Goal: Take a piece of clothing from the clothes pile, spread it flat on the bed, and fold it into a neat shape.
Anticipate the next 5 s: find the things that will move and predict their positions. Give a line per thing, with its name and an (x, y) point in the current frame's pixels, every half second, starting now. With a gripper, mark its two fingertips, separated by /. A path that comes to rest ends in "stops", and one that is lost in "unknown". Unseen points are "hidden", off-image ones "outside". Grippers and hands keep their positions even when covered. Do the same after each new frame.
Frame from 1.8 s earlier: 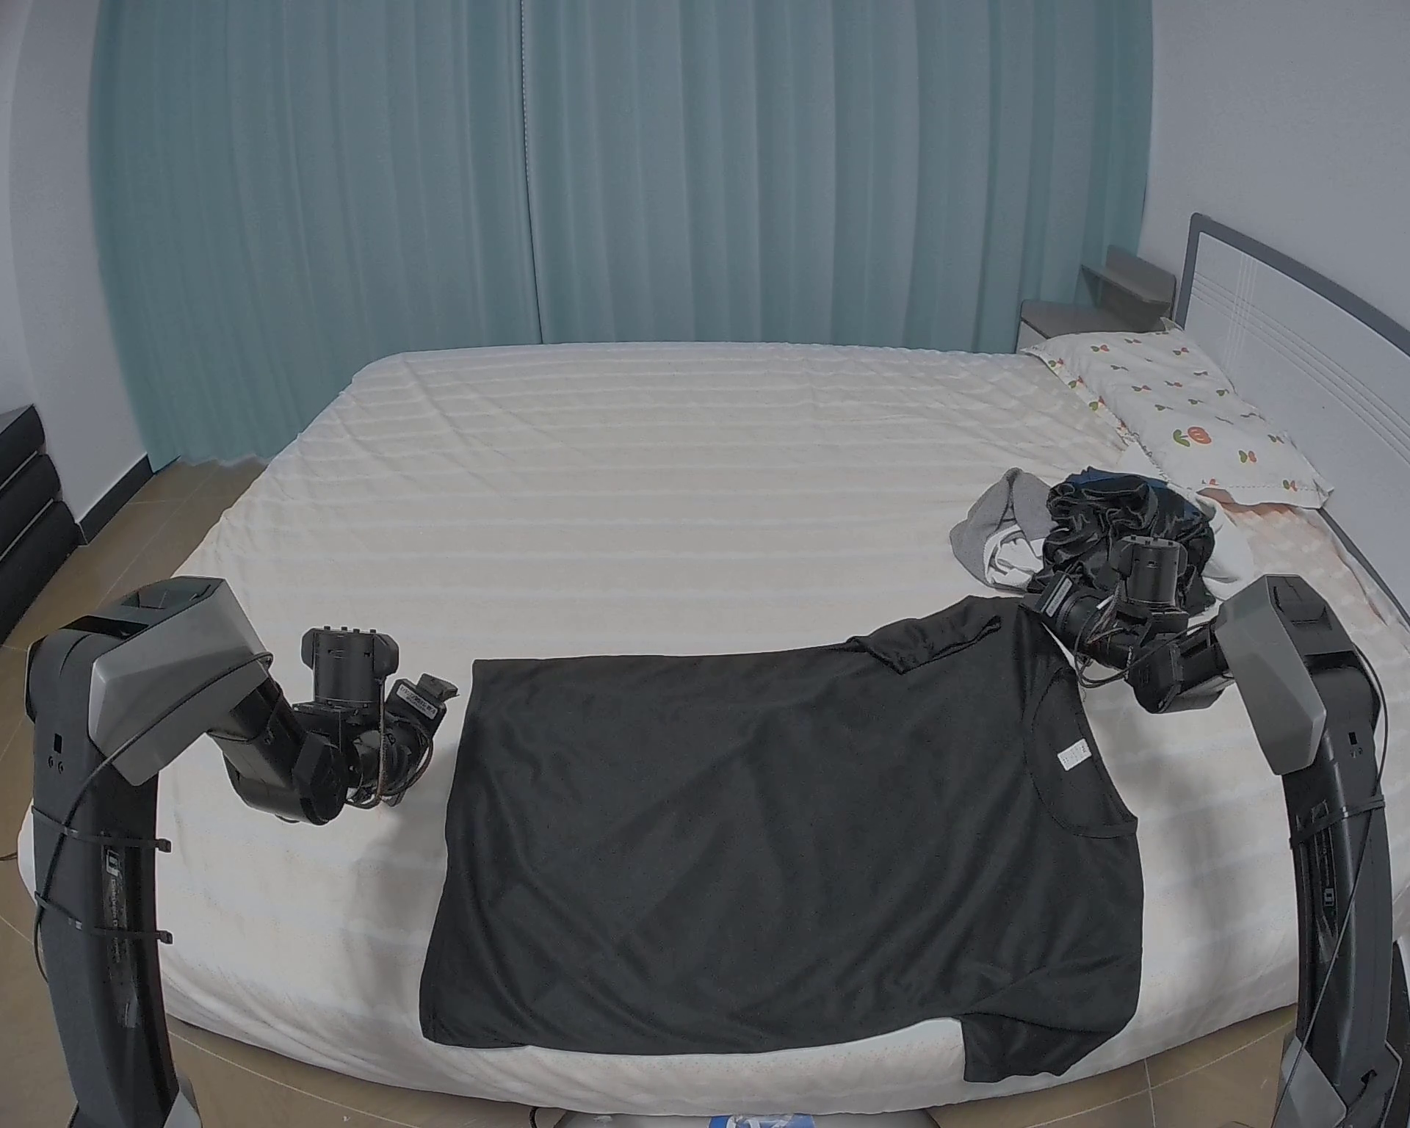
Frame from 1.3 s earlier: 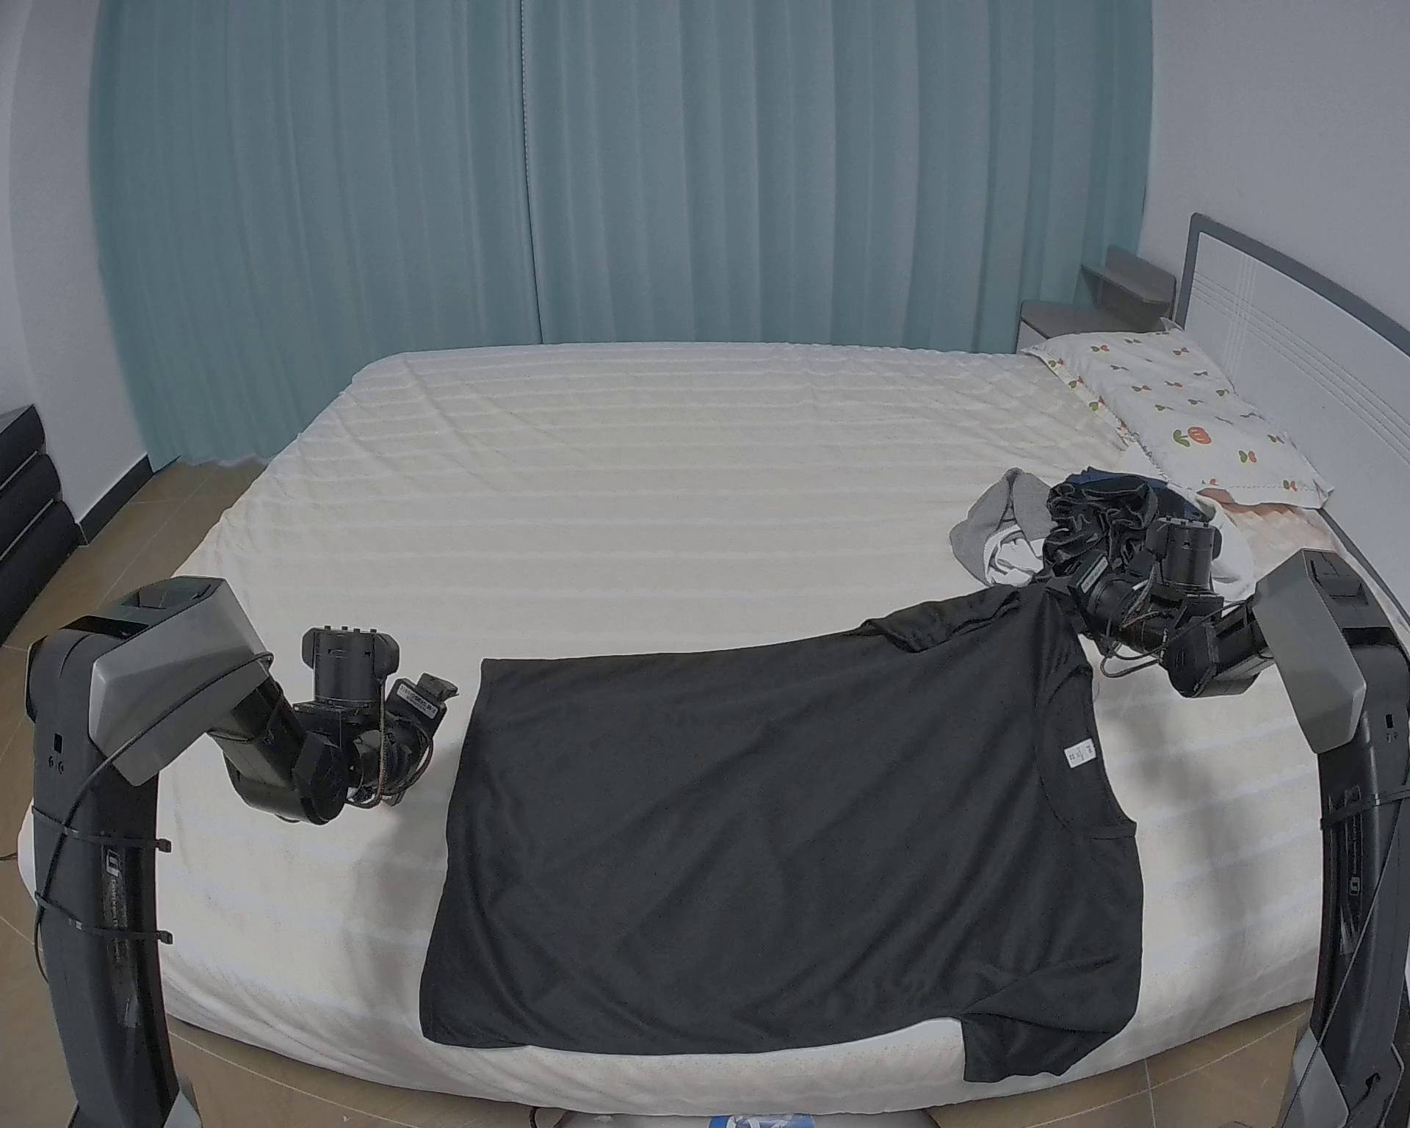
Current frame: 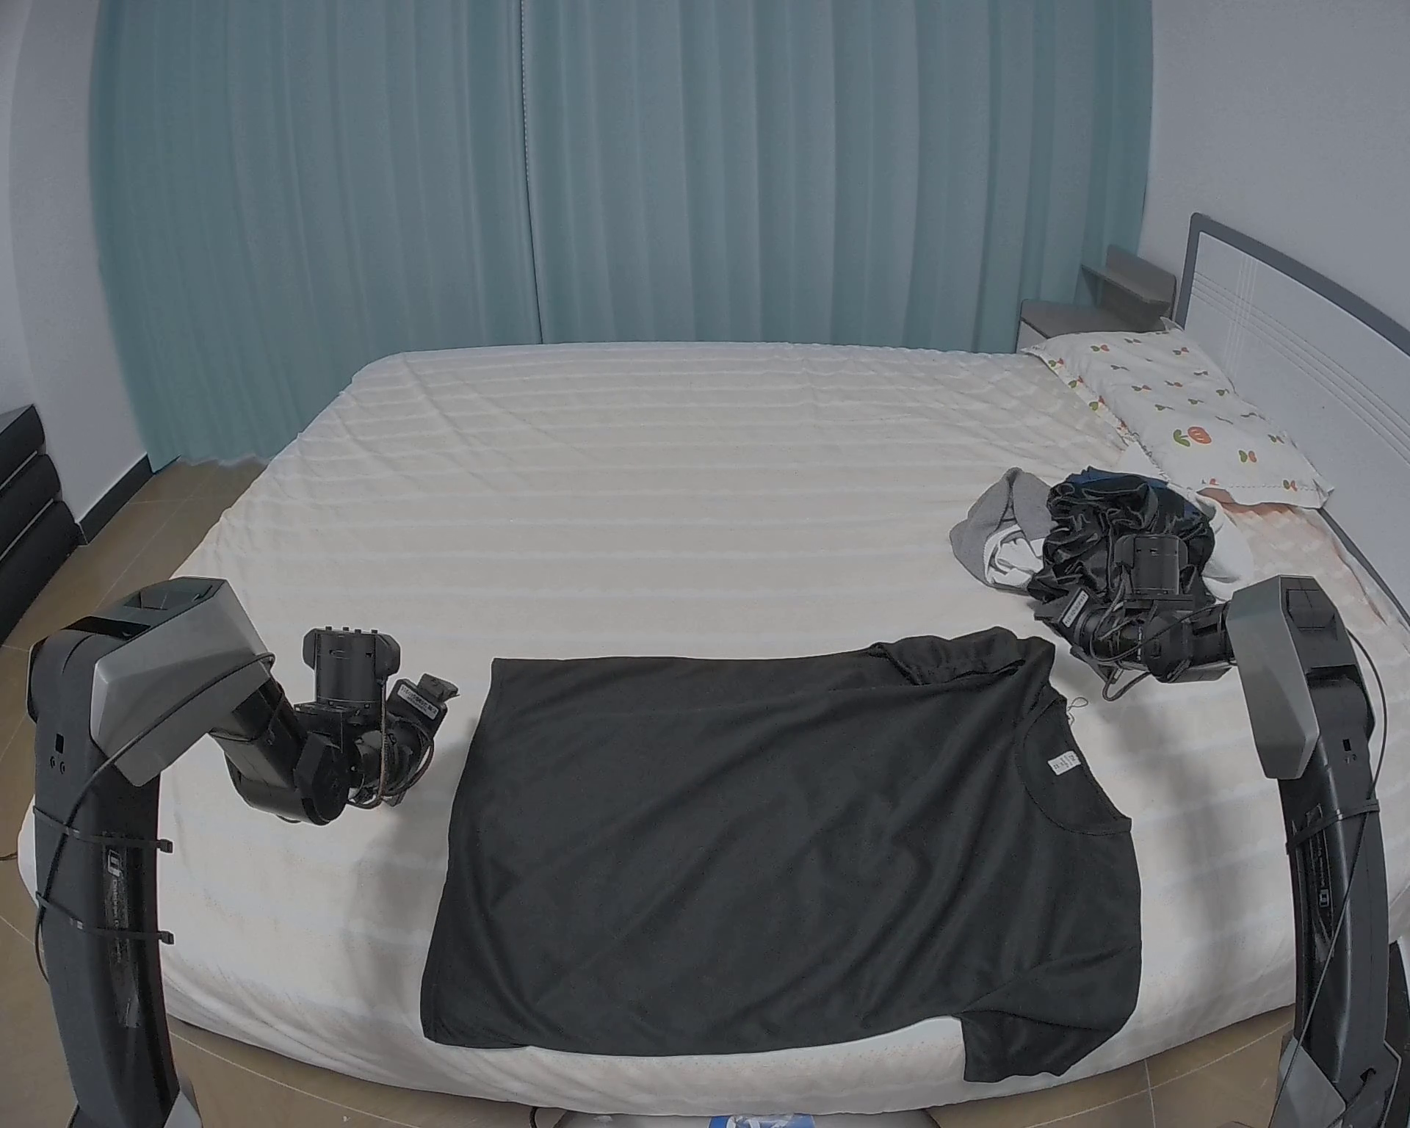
black T-shirt: (802, 848) (802, 848) (802, 848) (802, 848) (802, 848) (802, 847) (802, 844) (802, 844) (802, 844) (800, 818) (797, 793)
robot's left gripper: (415, 768)/(455, 691) (415, 768)/(455, 692) (415, 768)/(455, 692) (415, 768)/(455, 692) (415, 768)/(456, 692) (415, 769)/(456, 693) (415, 769)/(455, 693) (415, 770)/(456, 694) (419, 771)/(462, 694) (438, 773)/(488, 695) (437, 890)/(502, 820)
robot's right gripper: (1034, 597)/(1074, 639) (985, 555)/(1032, 611) (945, 601)/(993, 659) (931, 624)/(980, 681) (934, 627)/(983, 688) (923, 586)/(968, 646) (913, 515)/(952, 567) (925, 554)/(971, 608) (989, 626)/(1040, 681) (1052, 721)/(1104, 771) (1092, 799)/(1133, 854)

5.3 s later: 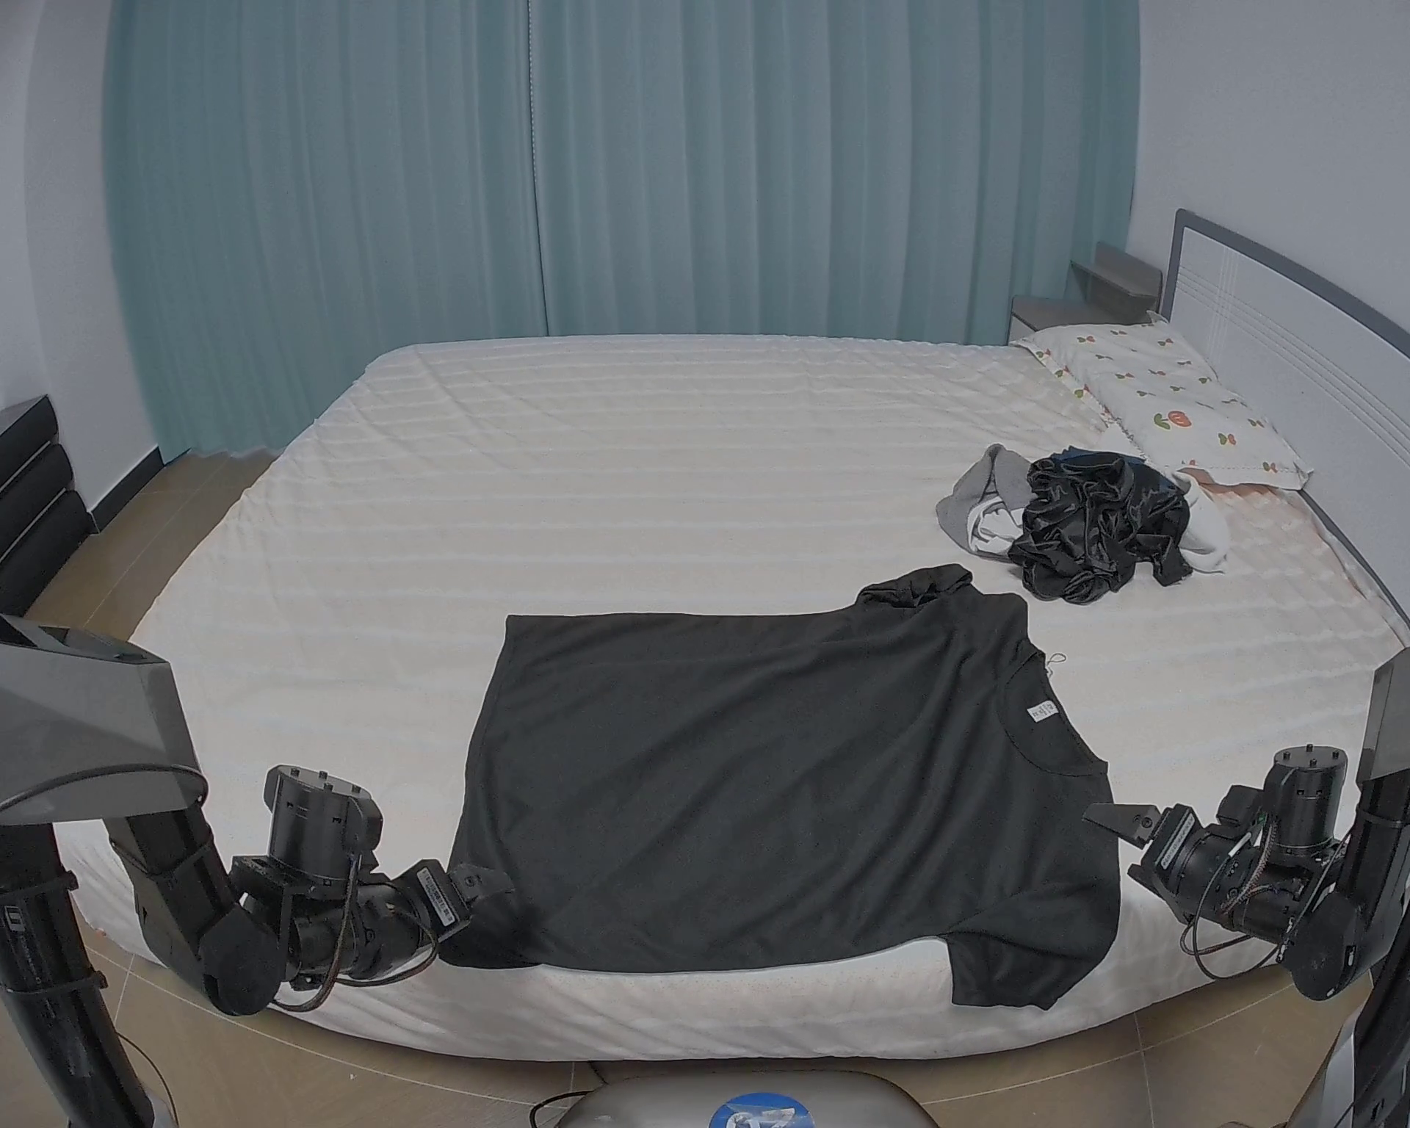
robot's left gripper: (431, 933)/(510, 884) (436, 937)/(521, 910) (458, 945)/(479, 939) (438, 958)/(443, 957) (429, 960)/(434, 959) (428, 962)/(433, 961) (427, 966)/(432, 965) (423, 959)/(428, 958) (423, 961)/(428, 960) (420, 974)/(425, 973) (397, 980)/(461, 970)
robot's right gripper: (1093, 808)/(1134, 864) (1090, 811)/(1132, 867) (1092, 809)/(1133, 864) (1091, 821)/(1136, 872) (1092, 854)/(1144, 894) (1109, 877)/(1116, 883) (1137, 895)/(1140, 897) (1084, 879)/(1129, 915) (1094, 891)/(1097, 893) (1125, 913)/(1128, 915) (1123, 901)/(1125, 903)

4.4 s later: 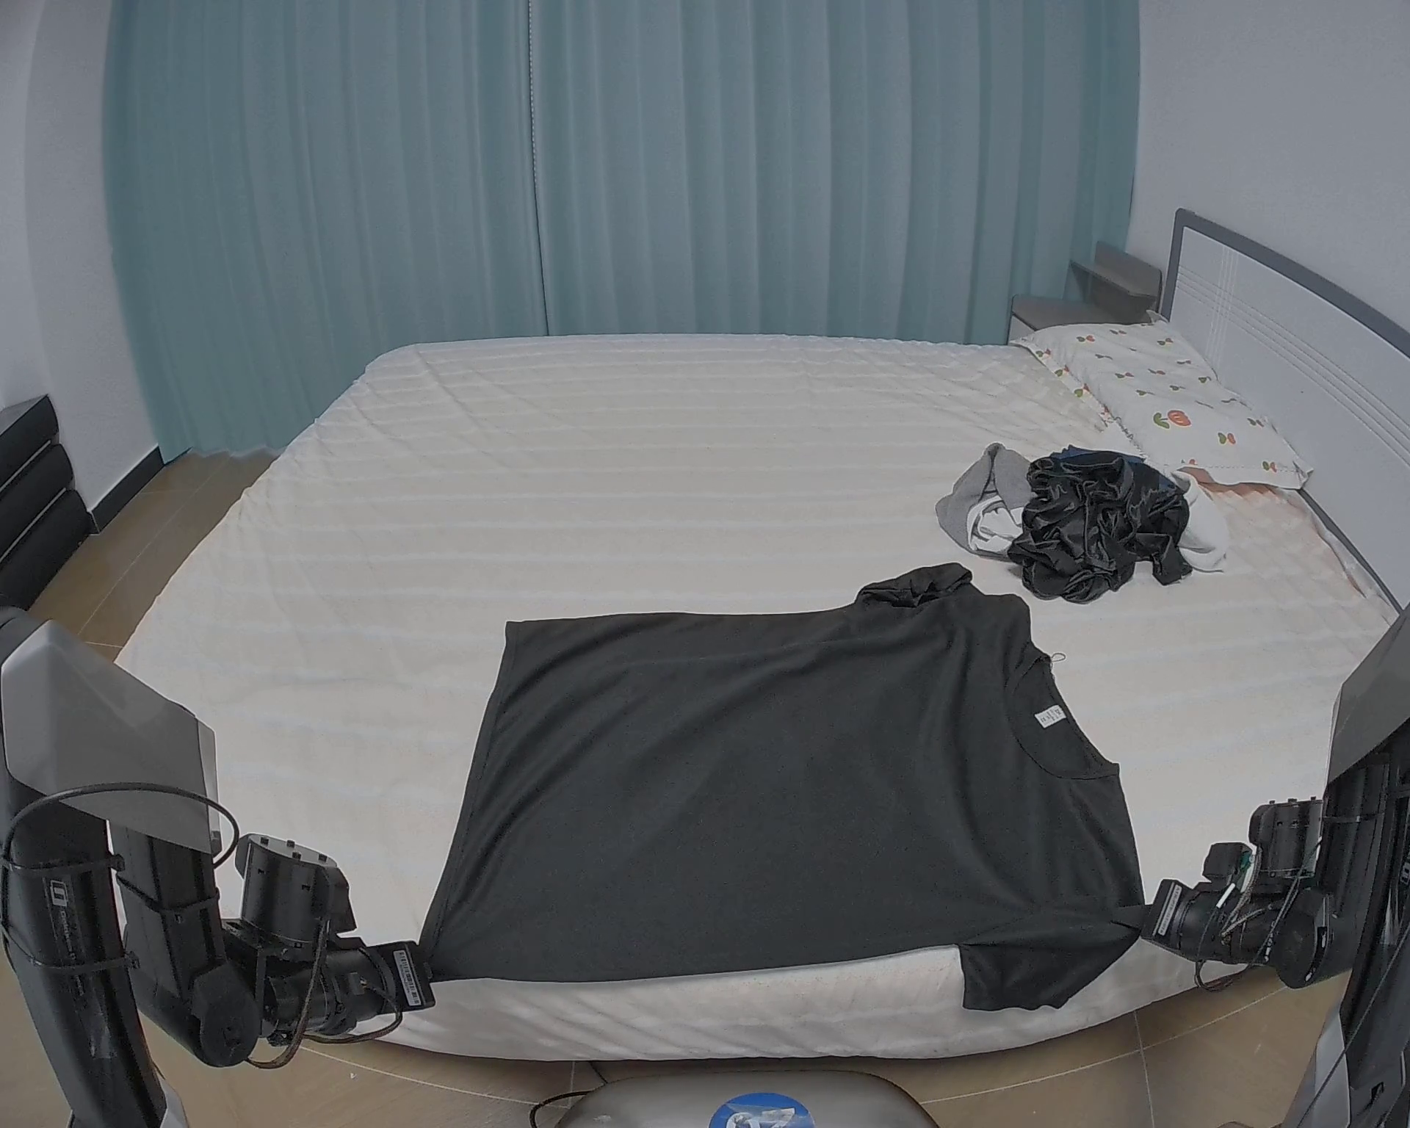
robot's left gripper: (420, 972)/(425, 971) (411, 977)/(440, 973) (435, 961)/(516, 947) (463, 931)/(537, 933) (454, 945)/(529, 954) (461, 940)/(536, 951) (467, 940)/(541, 950) (484, 953)/(511, 957) (459, 948)/(463, 948) (461, 910)/(465, 908) (464, 896)/(467, 895)
robot's right gripper: (1123, 912)/(1126, 913) (1125, 902)/(1128, 904) (1119, 898)/(1122, 900) (1114, 903)/(1117, 905) (1114, 907)/(1117, 908) (1115, 909)/(1117, 911) (1113, 909)/(1116, 911) (1112, 908)/(1114, 909) (1115, 897)/(1117, 899) (1118, 817)/(1121, 819) (1084, 791)/(1118, 817)

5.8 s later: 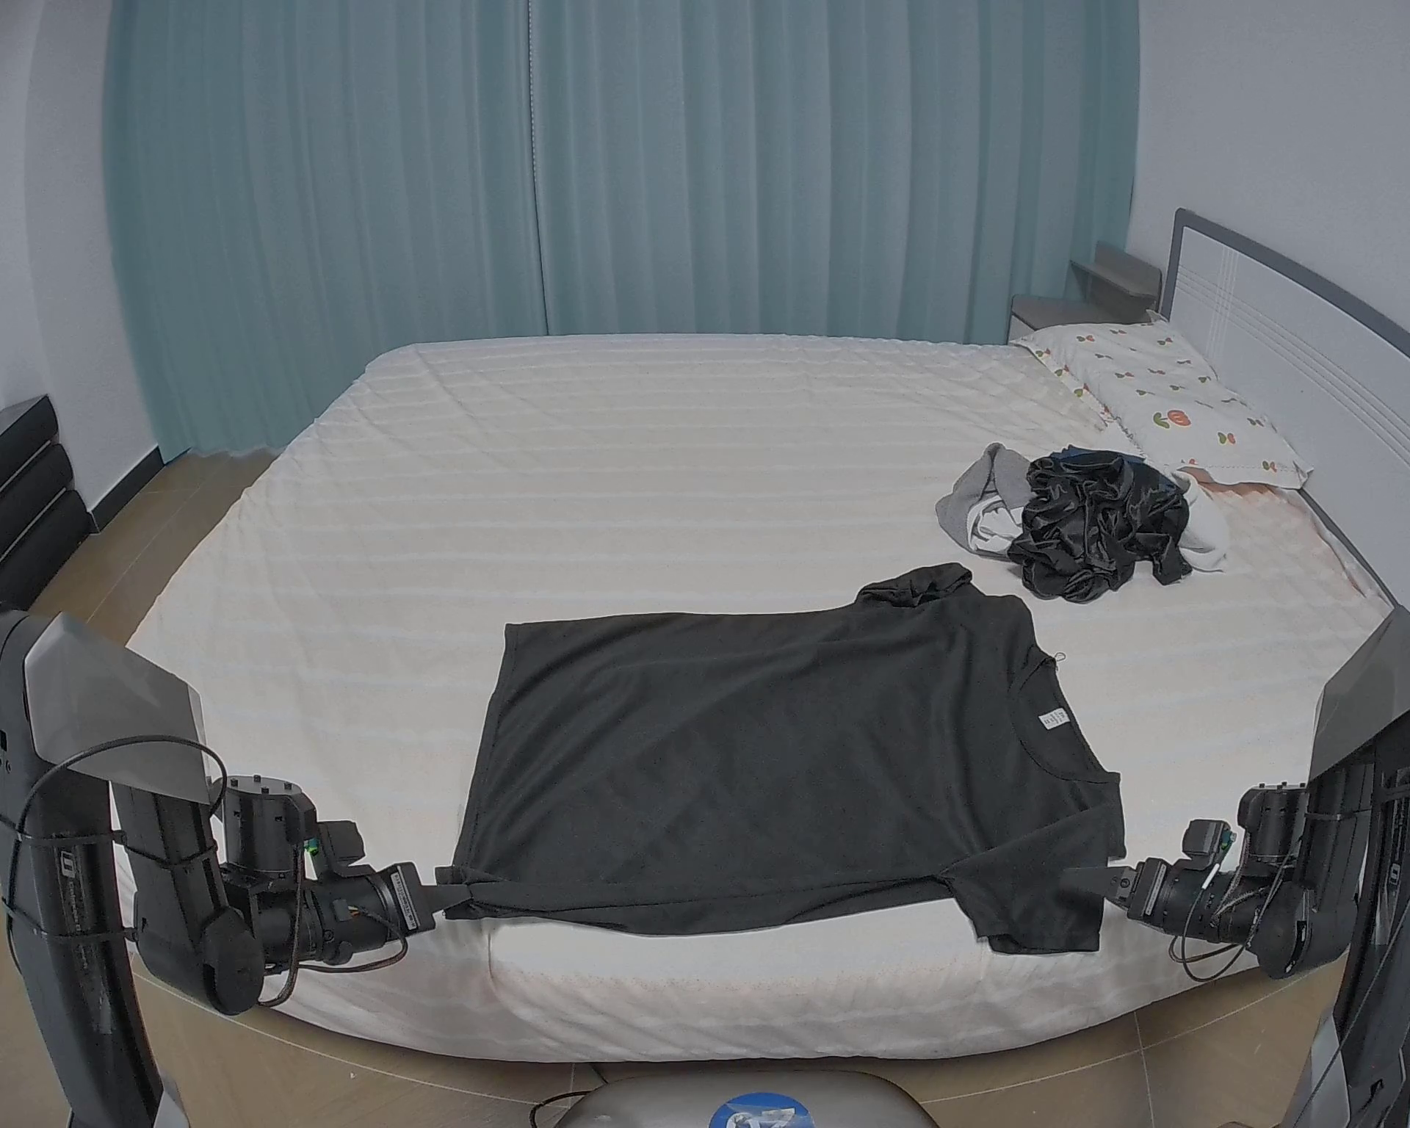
black T-shirt: (797, 771) (797, 771) (801, 773) (803, 781) (806, 793) (806, 818) (807, 829) (809, 813) (812, 798) (812, 788) (811, 786)
robot's left gripper: (464, 891)/(467, 890) (466, 891)/(469, 889) (459, 890)/(463, 889) (438, 896)/(443, 895) (439, 940)/(444, 940) (431, 994)/(436, 994) (419, 1033)/(424, 1034) (433, 947)/(438, 946) (448, 839)/(452, 835) (456, 812)/(459, 809) (469, 818)/(472, 814)
robot's right gripper: (1068, 868)/(1110, 889) (1067, 865)/(1089, 875) (1102, 874)/(1105, 875) (1133, 890)/(1135, 891) (1150, 918)/(1152, 918) (1169, 938)/(1171, 938) (1176, 950)/(1179, 950) (1173, 879)/(1175, 880) (1154, 787)/(1156, 788) (1128, 781)/(1130, 783) (1107, 759)/(1109, 761)

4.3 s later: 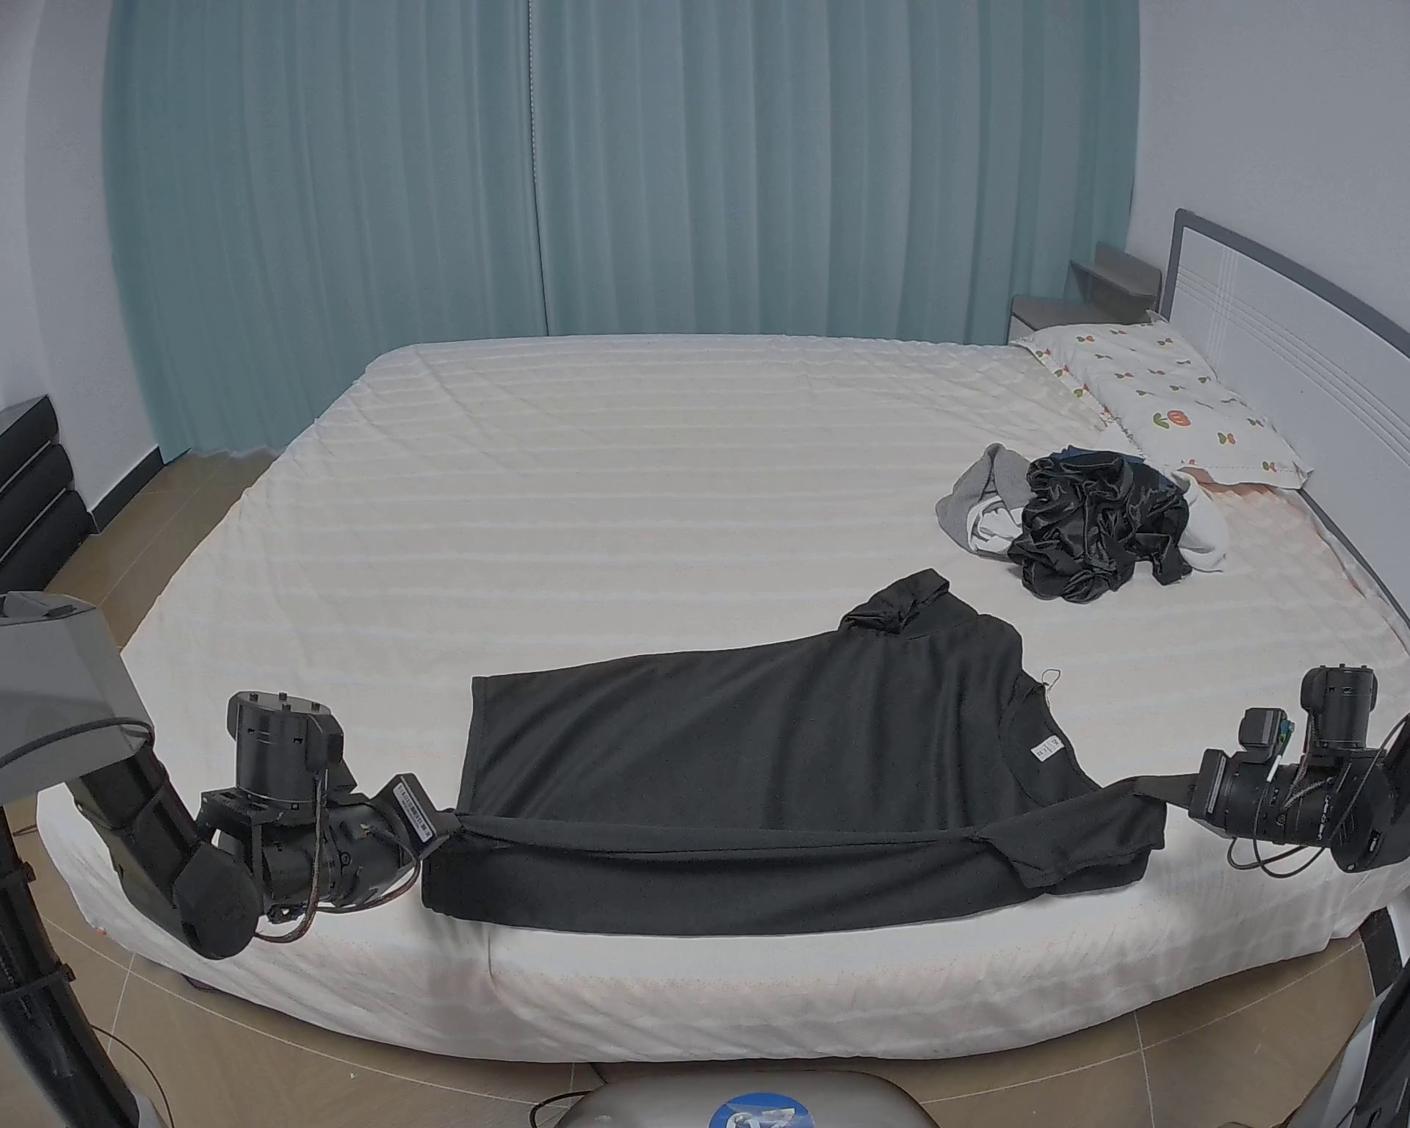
robot's left gripper: (451, 819)/(455, 815) (465, 817)/(468, 813) (471, 822)/(479, 812) (433, 844)/(480, 765) (431, 836)/(468, 750) stops
robot's right gripper: (1139, 779)/(1142, 780) (1114, 774)/(1116, 776) (1096, 766)/(1102, 771) (1098, 697)/(1129, 752) (1062, 735)/(1094, 810) (1046, 772)/(1082, 845) (1037, 778)/(1076, 848) (1054, 806)/(1062, 821) (1065, 805)/(1067, 809) (1083, 805)/(1085, 809) (1084, 844)/(1091, 853)

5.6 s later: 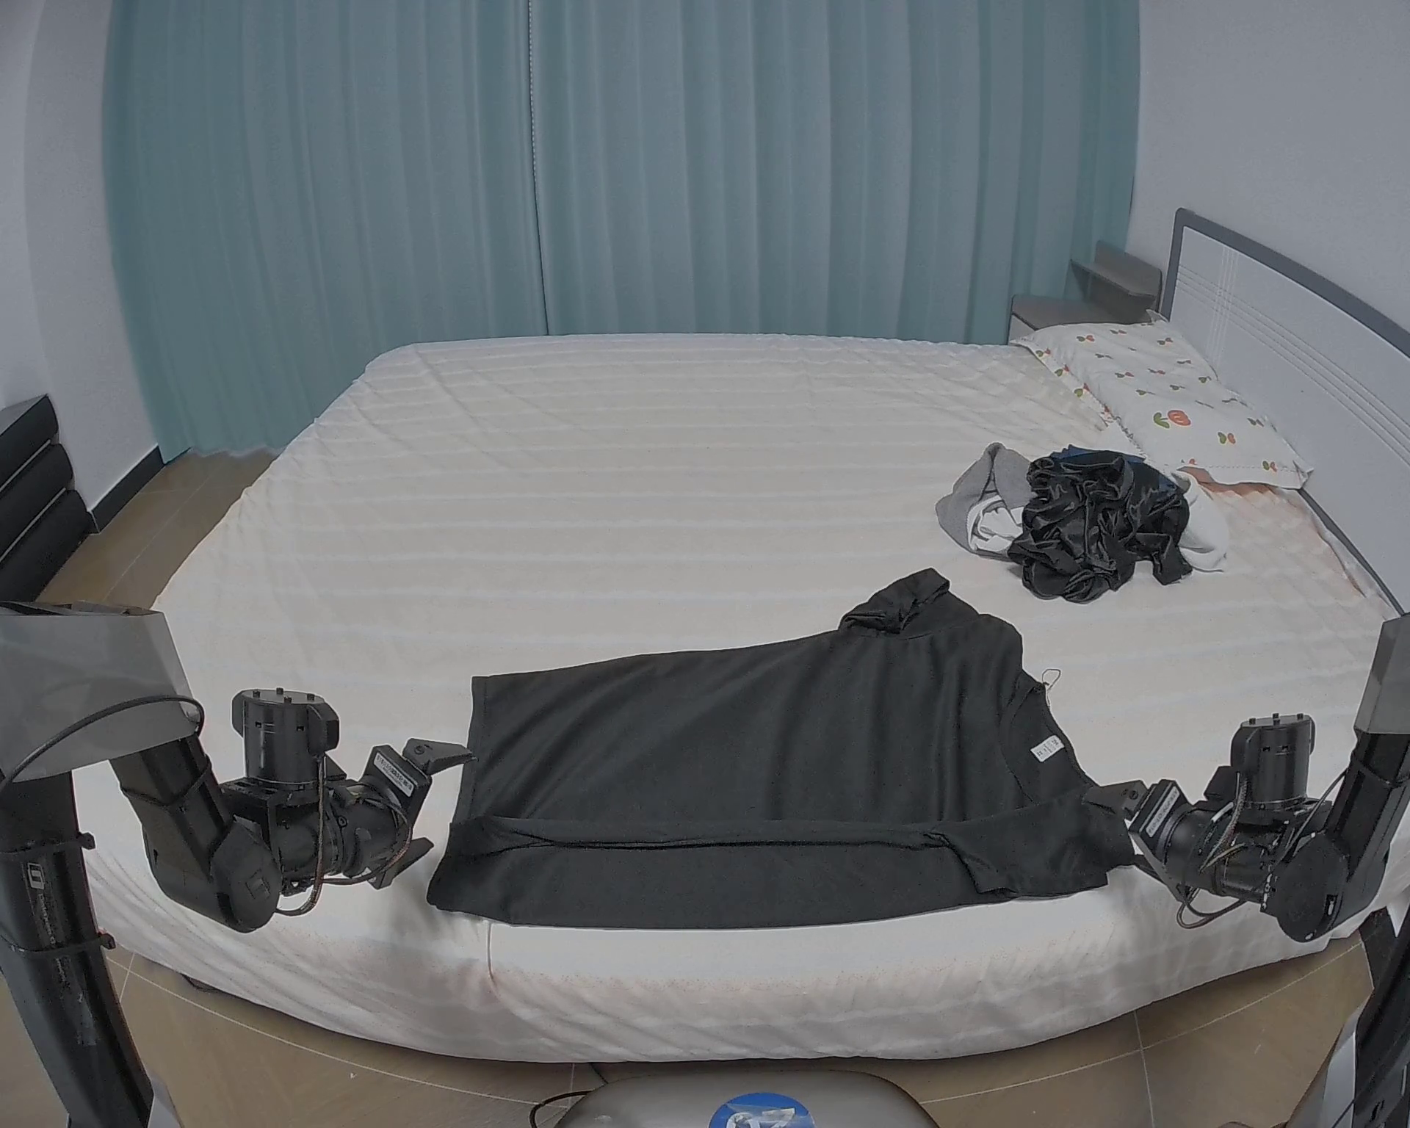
black T-shirt: (808, 784) (809, 795) (810, 806) stops
robot's left gripper: (430, 838)/(467, 752) (442, 836)/(485, 754) (447, 830)/(496, 747) (548, 896)/(617, 824) (544, 884)/(615, 816) (502, 828)/(559, 753) (449, 815)/(497, 735) (441, 823)/(485, 743) (443, 832)/(487, 752) stops
robot's right gripper: (1096, 785)/(1140, 847) (1103, 778)/(1144, 842) (1101, 784)/(1142, 847) (1095, 792)/(1137, 854) (1088, 799)/(1131, 860) (1085, 800)/(1128, 861) (1100, 761)/(1140, 823) (1073, 765)/(1125, 792) (1069, 790)/(1112, 803) (1078, 818)/(1085, 820) (1094, 783)/(1096, 784)

